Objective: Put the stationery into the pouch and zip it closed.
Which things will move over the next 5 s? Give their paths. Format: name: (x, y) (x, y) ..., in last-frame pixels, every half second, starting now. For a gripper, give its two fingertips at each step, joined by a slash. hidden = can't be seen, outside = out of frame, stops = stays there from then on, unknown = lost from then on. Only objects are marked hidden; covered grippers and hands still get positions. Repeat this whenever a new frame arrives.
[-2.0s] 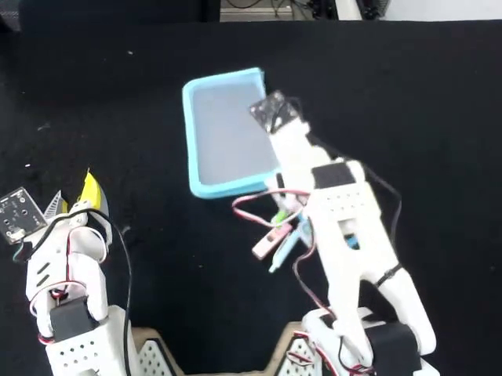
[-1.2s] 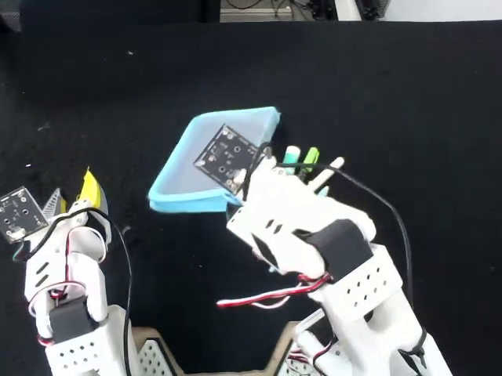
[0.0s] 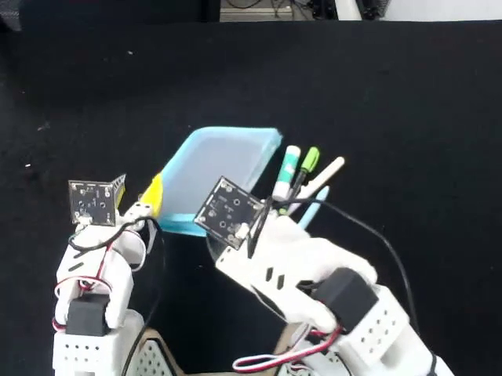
light blue mesh zipper pouch: (215, 180) (200, 163) (187, 149) (190, 149) (196, 150) (183, 150) (181, 150) (180, 150) (176, 150) stops
left gripper: (125, 174)/(161, 173) (143, 184)/(176, 189) (158, 192)/(187, 202) (158, 193)/(185, 202) (157, 193)/(185, 198) (156, 193)/(184, 201) (156, 193)/(184, 201) (158, 193)/(187, 202) (164, 195)/(193, 206) (170, 197)/(200, 209) (137, 188)/(171, 194)
right gripper: (208, 226)/(215, 219) (196, 207)/(202, 201) (186, 195)/(192, 190) (188, 204)/(195, 198) (185, 193)/(192, 188) (166, 179)/(173, 173) (159, 170)/(166, 164) (153, 159)/(160, 154) (154, 161)/(161, 155) (156, 163)/(162, 157) (162, 165)/(168, 160)

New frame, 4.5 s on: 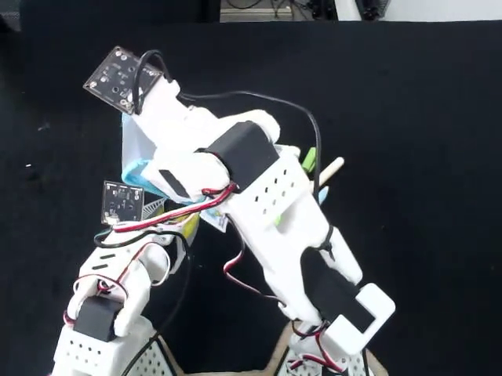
light blue mesh zipper pouch: (171, 150) (173, 152) (176, 154) (177, 155) (177, 155) (177, 155) (178, 154) (183, 150) (190, 150) stops
left gripper: (170, 197)/(200, 209) (137, 188)/(171, 194) (103, 178)/(142, 178) (87, 174)/(130, 175) (93, 173)/(137, 179) (109, 171)/(150, 182) (120, 164)/(158, 173) (120, 163)/(158, 172) (122, 160)/(158, 171) (133, 165)/(172, 175) (129, 163)/(169, 172)
right gripper: (156, 163)/(162, 157) (162, 165)/(168, 160) (168, 167)/(174, 162) (170, 168)/(177, 163) (170, 168)/(177, 163) (170, 168)/(177, 163) (171, 168)/(177, 163) (177, 172)/(183, 167) (181, 174)/(187, 168) stops

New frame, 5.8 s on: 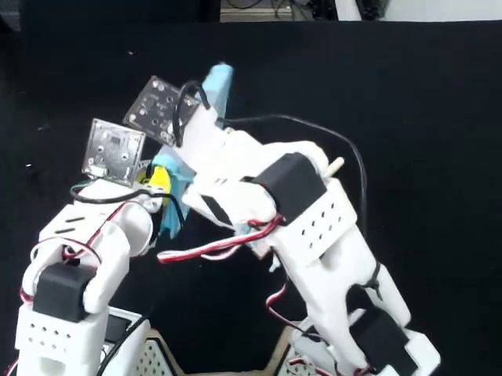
light blue mesh zipper pouch: (192, 149) (172, 154) (162, 157) (151, 159) (148, 158) (144, 158) stops
left gripper: (151, 161)/(160, 165) (129, 161)/(136, 165) (117, 153)/(125, 155) (98, 148)/(106, 149) (93, 148)/(101, 149) (85, 151)/(93, 151) stops
right gripper: (187, 181)/(194, 175) (212, 193)/(220, 187) (190, 208)/(208, 180) (158, 221)/(179, 183) (143, 212)/(163, 182) (143, 213)/(161, 196) (143, 212)/(152, 204) (141, 213)/(155, 197) (140, 229)/(149, 206) (140, 233)/(147, 210) (140, 233)/(147, 211)

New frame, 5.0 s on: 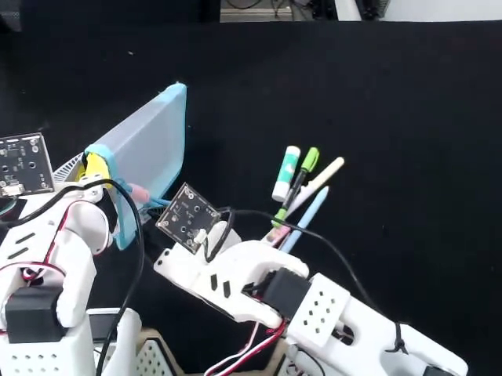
light blue mesh zipper pouch: (144, 158) (138, 159) (133, 160) (131, 161) (129, 161) (130, 161) (133, 161) (135, 160) stops
left gripper: (84, 152)/(92, 153) (76, 154)/(84, 154) (68, 156)/(76, 156) (64, 158)/(72, 157) (59, 160)/(67, 159) (60, 165)/(67, 164) (64, 170)/(71, 170) (69, 174)/(76, 174) (71, 176)/(78, 176) (73, 176)/(80, 176) (75, 176)/(83, 176)
right gripper: (140, 233)/(147, 211) (125, 220)/(143, 188) (110, 206)/(139, 166) (105, 204)/(135, 164) (104, 205)/(128, 169) (105, 208)/(124, 177) (108, 211)/(123, 186) (114, 218)/(127, 194) (119, 222)/(129, 206) (134, 233)/(140, 225) (156, 238)/(162, 230)

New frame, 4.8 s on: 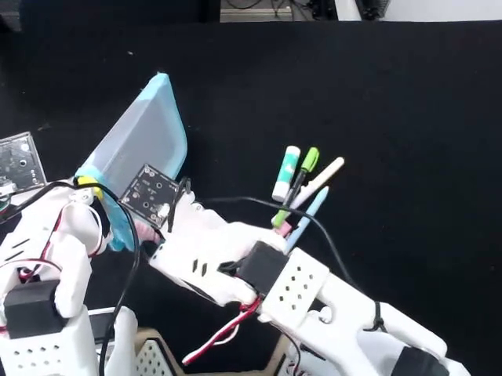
light blue mesh zipper pouch: (138, 160) (138, 160) (148, 164) (149, 163) (143, 156) (143, 153) (146, 150) (144, 150) (144, 149) (154, 152) (167, 156)
left gripper: (74, 176)/(82, 176) (77, 176)/(85, 175) (96, 179)/(105, 176) (104, 177)/(114, 177) (89, 162)/(96, 161) (86, 147)/(94, 145) (88, 136)/(96, 132) (87, 136)/(95, 133) (86, 136)/(93, 133) (97, 143)/(105, 141) (112, 151)/(120, 150)
right gripper: (143, 242)/(149, 234) (175, 231)/(182, 225) (198, 205)/(205, 201) (191, 195)/(198, 190) (208, 174)/(216, 169) (235, 152)/(245, 146) (253, 139)/(264, 131) (255, 139)/(265, 131) (264, 138)/(274, 130) (265, 162)/(278, 151) (264, 193)/(279, 177)

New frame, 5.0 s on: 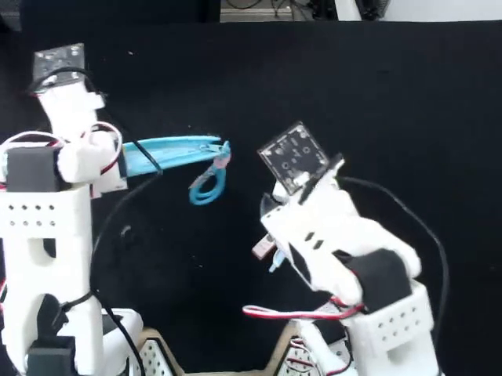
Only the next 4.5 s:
light blue mesh zipper pouch: (167, 156) (173, 159) stops
left gripper: (112, 151)/(120, 150) (118, 156)/(125, 155) stops
right gripper: (264, 193)/(279, 177) (213, 186)/(242, 152) (211, 168)/(238, 145) (225, 163)/(245, 145) (239, 157)/(253, 144) (243, 166)/(255, 153) (247, 174)/(258, 163) (268, 167)/(288, 156) (293, 157)/(324, 145) (294, 146)/(324, 138)

